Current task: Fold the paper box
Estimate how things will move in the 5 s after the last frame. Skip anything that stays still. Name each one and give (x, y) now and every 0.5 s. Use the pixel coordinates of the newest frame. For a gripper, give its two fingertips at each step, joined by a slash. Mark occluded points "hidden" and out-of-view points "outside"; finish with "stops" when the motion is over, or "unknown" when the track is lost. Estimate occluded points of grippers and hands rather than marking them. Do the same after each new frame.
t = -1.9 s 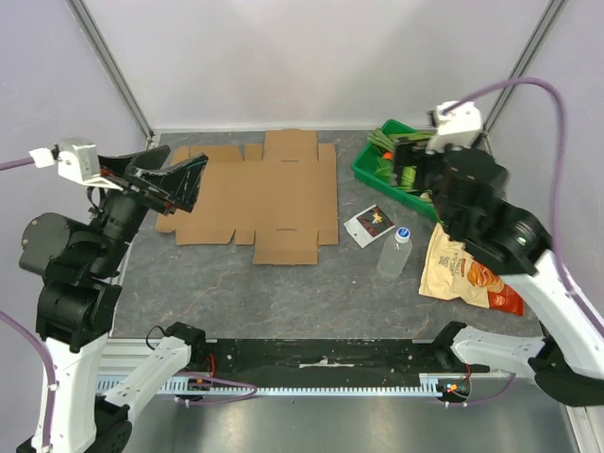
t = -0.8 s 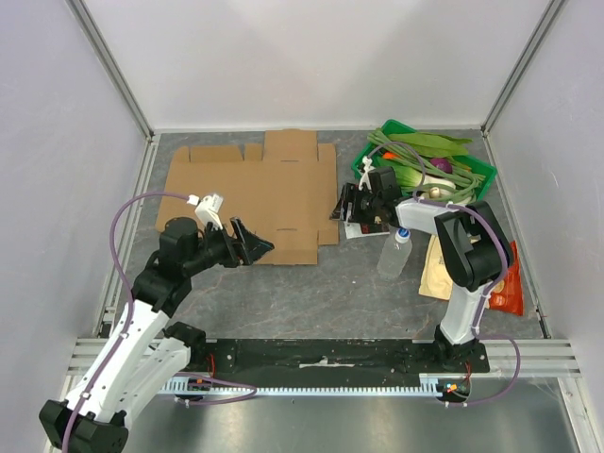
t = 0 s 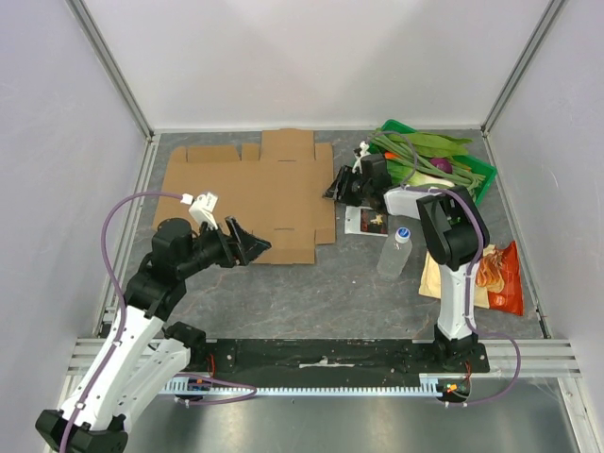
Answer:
brown cardboard box: (254, 196) (247, 196) (264, 193) (278, 204) (278, 210) (277, 210) (282, 217) (273, 216) (263, 195) (266, 198) (269, 208)
robot's left gripper: (251, 244)/(269, 243) (249, 243)/(266, 242) (242, 202)/(263, 202) (250, 148)/(274, 152) (243, 113)/(263, 121) (251, 116)/(262, 124) (261, 118)/(261, 118) (263, 120)/(265, 123) (259, 154)/(270, 158) (200, 156)/(221, 149) (220, 167)/(227, 164)
robot's right gripper: (325, 196)/(335, 199) (322, 196)/(322, 196) (332, 156)/(332, 156) (340, 169)/(340, 169) (335, 156)/(335, 156) (333, 157)/(333, 157) (328, 157)/(329, 155) (298, 151)/(298, 151) (293, 142)/(293, 142) stops

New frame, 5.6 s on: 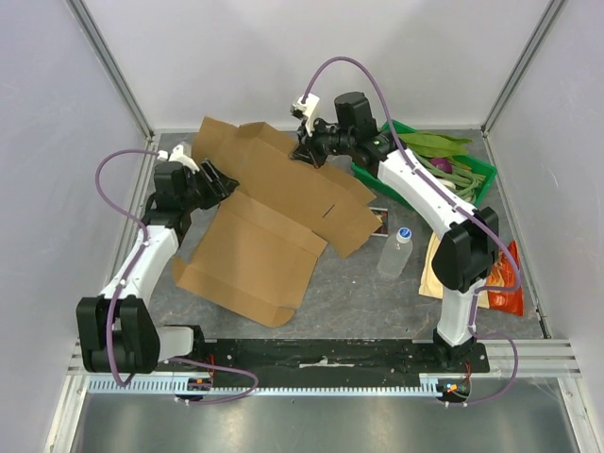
brown cardboard box: (273, 218) (276, 218) (280, 224) (279, 229) (278, 229) (276, 229) (275, 230) (272, 231) (272, 233) (274, 239) (275, 245)
robot's left gripper: (224, 190)/(237, 183) (219, 202)/(221, 200) (212, 239)/(212, 239) (208, 240)/(209, 236) (216, 199)/(216, 198) (235, 194)/(236, 193) (231, 200)/(238, 197) (225, 185)/(228, 183) (227, 188)/(227, 188) (244, 224)/(244, 224) (248, 167)/(253, 164)
robot's right gripper: (291, 155)/(291, 155) (295, 155)/(295, 155) (307, 160)/(307, 160) (310, 168)/(310, 168) (310, 164)/(310, 164) (306, 162)/(306, 162) (305, 163)/(305, 163) (302, 166)/(302, 166) (302, 166)/(302, 166) (304, 178)/(304, 178) (303, 176)/(303, 176)

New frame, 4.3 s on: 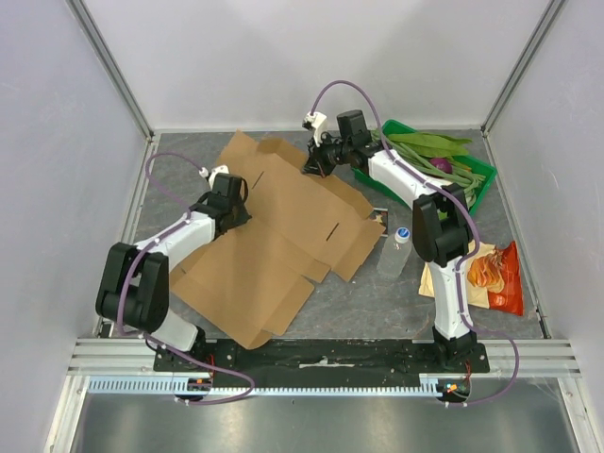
brown cardboard box: (274, 237) (274, 243) (277, 245) (280, 247) (288, 240) (293, 234) (294, 231) (296, 228) (291, 229) (289, 232) (294, 237)
robot's left gripper: (242, 217)/(242, 217) (244, 205)/(254, 200) (250, 132)/(251, 131) (270, 159)/(273, 157) (248, 153)/(258, 149) (257, 160)/(262, 160) (249, 165)/(249, 165) (246, 166)/(246, 166) (244, 168)/(244, 168) (246, 167)/(246, 167) (242, 192)/(253, 188)
robot's right gripper: (302, 171)/(302, 171) (305, 178)/(305, 178) (302, 176)/(302, 176) (300, 175)/(300, 175) (294, 163)/(294, 163) (291, 161)/(291, 161) (307, 153)/(337, 142) (317, 131)/(338, 155) (299, 157)/(303, 177) (293, 160)/(294, 164) (297, 182)/(297, 182)

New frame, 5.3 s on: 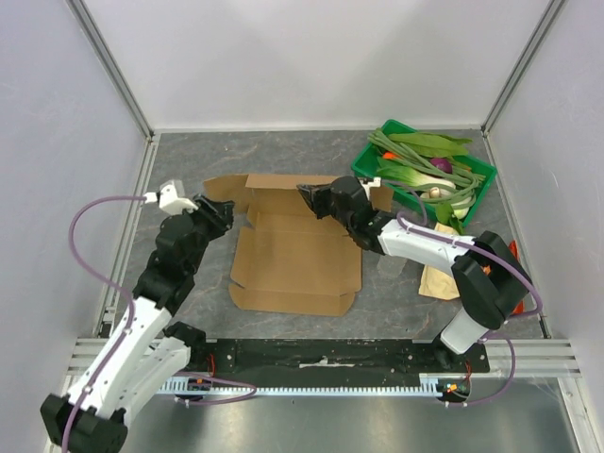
robot's left gripper: (221, 206)/(231, 201) (232, 210)/(234, 209) (231, 194)/(231, 194) (245, 198)/(245, 197) (196, 206)/(201, 201) (231, 246)/(231, 246) (225, 235)/(227, 233) (239, 247)/(239, 247) (230, 243)/(235, 237) (191, 196)/(207, 189) (202, 196)/(219, 195)

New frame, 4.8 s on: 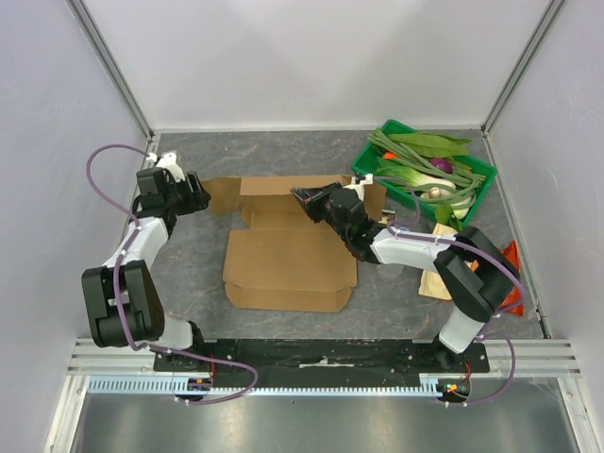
brown cardboard box: (293, 240) (298, 238) (297, 241) (298, 239) (298, 238) (302, 243) stops
robot's left gripper: (192, 199)/(210, 196) (220, 199)/(226, 199) (215, 196)/(215, 196) (231, 200)/(231, 200) (231, 201)/(231, 201) (244, 217)/(245, 217) (228, 223)/(236, 220) (220, 214)/(228, 211) (248, 223)/(253, 223) (246, 216)/(255, 215) (250, 211)/(264, 212)

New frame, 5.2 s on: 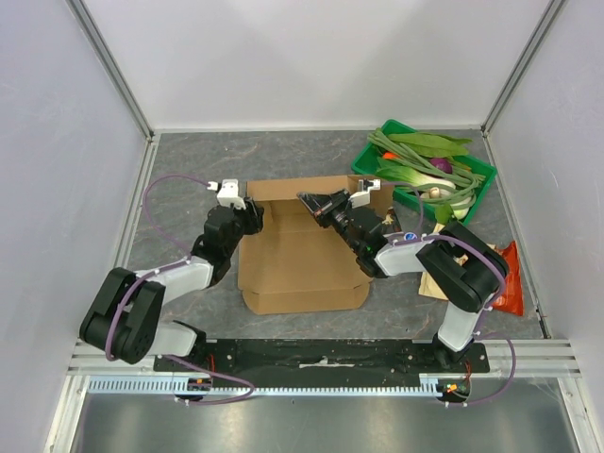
brown cardboard box: (306, 242) (302, 241) (302, 240) (300, 241) (298, 240) (295, 220) (289, 231) (288, 233) (286, 235) stops
robot's left gripper: (250, 207)/(262, 207) (250, 200)/(257, 199) (257, 196)/(257, 196) (240, 209)/(258, 205) (243, 213)/(250, 211) (236, 209)/(236, 209) (230, 208)/(230, 208) (230, 211)/(230, 211) (229, 212)/(229, 212) (226, 214)/(226, 214) (223, 220)/(223, 220)
robot's right gripper: (299, 195)/(299, 195) (299, 193)/(299, 193) (303, 188)/(303, 188) (296, 193)/(296, 193) (293, 193)/(294, 194) (307, 197)/(332, 202) (310, 172)/(333, 163) (304, 177)/(321, 177) (309, 163)/(318, 167) (306, 168)/(308, 171) (333, 187)/(347, 184)

